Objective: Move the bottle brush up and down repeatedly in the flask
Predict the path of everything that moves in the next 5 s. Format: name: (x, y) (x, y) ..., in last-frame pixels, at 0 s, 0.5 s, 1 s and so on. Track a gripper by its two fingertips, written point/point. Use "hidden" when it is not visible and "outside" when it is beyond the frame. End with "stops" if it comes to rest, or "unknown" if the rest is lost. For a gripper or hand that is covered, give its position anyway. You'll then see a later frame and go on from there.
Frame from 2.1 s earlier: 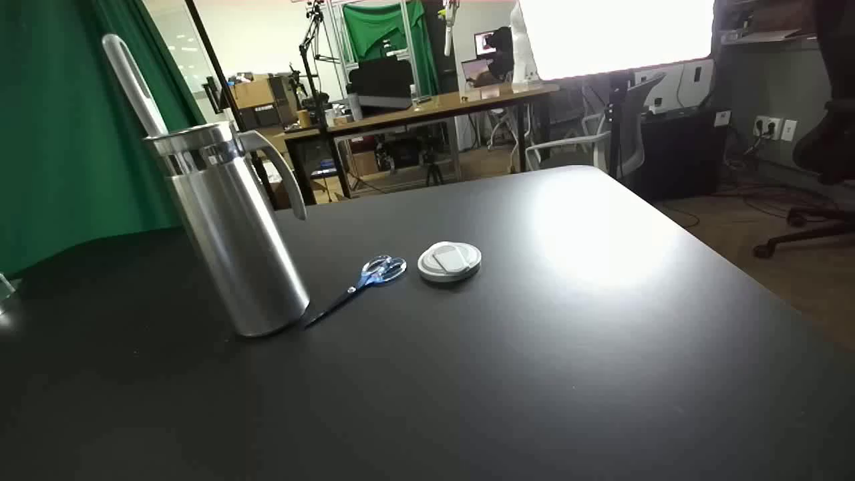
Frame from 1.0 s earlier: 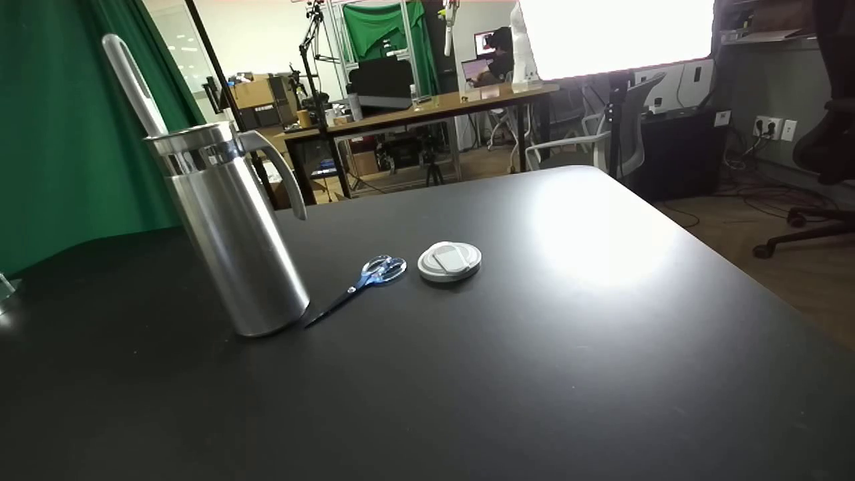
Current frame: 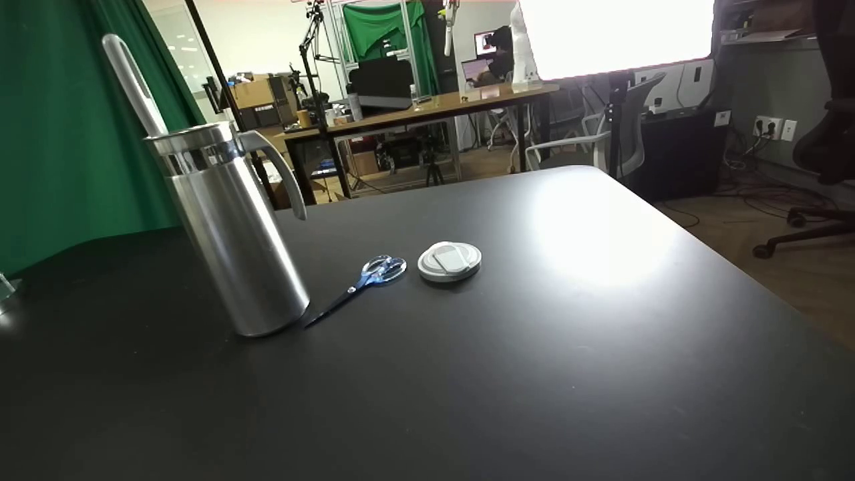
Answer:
white bottle brush: (188, 179) (188, 179) (188, 179) (189, 179) (188, 172) (173, 118) (138, 32) (126, 26) (126, 55) (143, 111) (164, 139)
steel flask with handle: (230, 230) (230, 230) (230, 230) (230, 230) (230, 230) (230, 230) (235, 226) (232, 226) (223, 228) (199, 228) (201, 227)
black robot gripper: outside outside outside outside (121, 118)/(157, 111) (110, 52)/(134, 45) outside outside outside (81, 51)/(114, 48) (102, 51)/(132, 47)

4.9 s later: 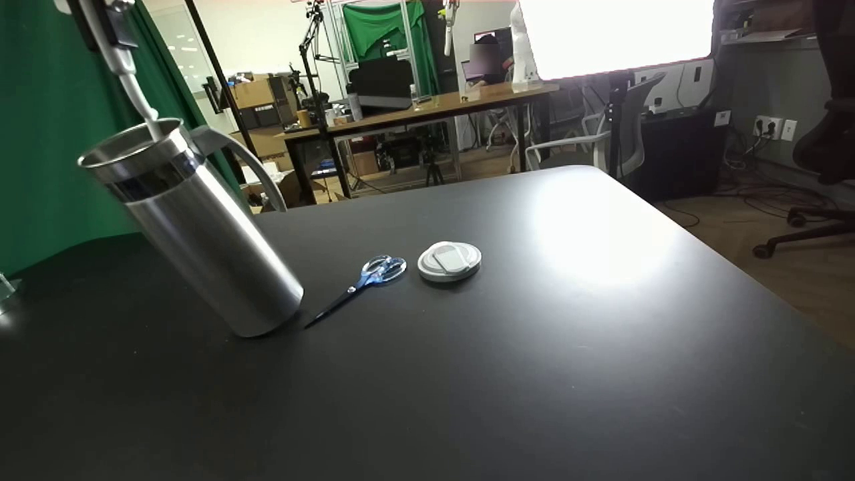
white bottle brush: (160, 139) (185, 137) (187, 144) (191, 152) (196, 161) (179, 101) (128, 16) (145, 76) (160, 130) (183, 143) (206, 143)
steel flask with handle: (195, 227) (235, 227) (235, 223) (235, 223) (235, 222) (235, 222) (236, 220) (231, 220) (207, 227) (217, 224) (235, 220)
black robot gripper: (96, 51)/(127, 47) (137, 50)/(162, 46) (142, 60)/(168, 55) (147, 75)/(173, 69) (152, 90)/(177, 84) (137, 15)/(159, 9) outside outside (108, 63)/(139, 57) (131, 61)/(160, 54) (156, 60)/(183, 52)

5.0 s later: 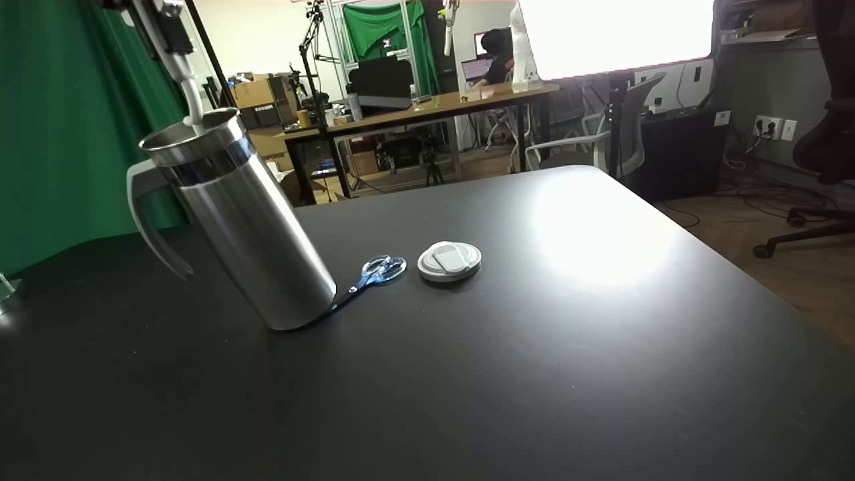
white bottle brush: (206, 143) (213, 152) (222, 160) (226, 145) (219, 130) (212, 115) (219, 165) (222, 162) (212, 97) (206, 81) (220, 135)
steel flask with handle: (235, 220) (244, 220) (254, 220) (255, 220) (260, 219) (265, 217) (255, 225) (255, 228) (259, 225) (269, 219) (268, 219)
black robot gripper: (156, 60)/(183, 52) (164, 74)/(192, 67) (182, 96)/(208, 90) (184, 64)/(210, 57) (174, 45)/(199, 37) (164, 27)/(188, 17) (172, 97)/(198, 90) (177, 88)/(201, 81) (162, 9)/(186, 1) outside (166, 56)/(190, 48)

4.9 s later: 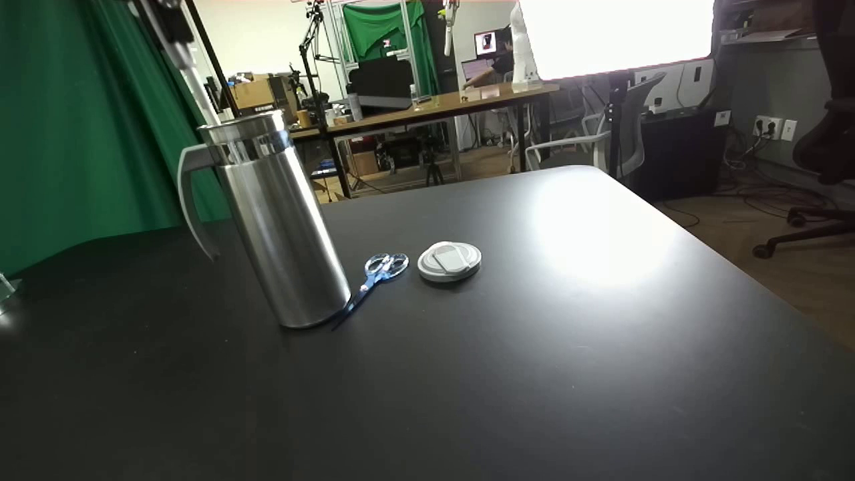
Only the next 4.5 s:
white bottle brush: (218, 131) (235, 162) (245, 163) (245, 131) (216, 57) (214, 58) (239, 140) (238, 148) (235, 150) (219, 114)
black robot gripper: (162, 49)/(186, 41) (196, 93)/(219, 88) (214, 101)/(234, 94) (204, 51)/(227, 44) outside outside (185, 61)/(210, 56) (190, 69)/(215, 64) (191, 68)/(215, 63) (163, 12)/(190, 4)

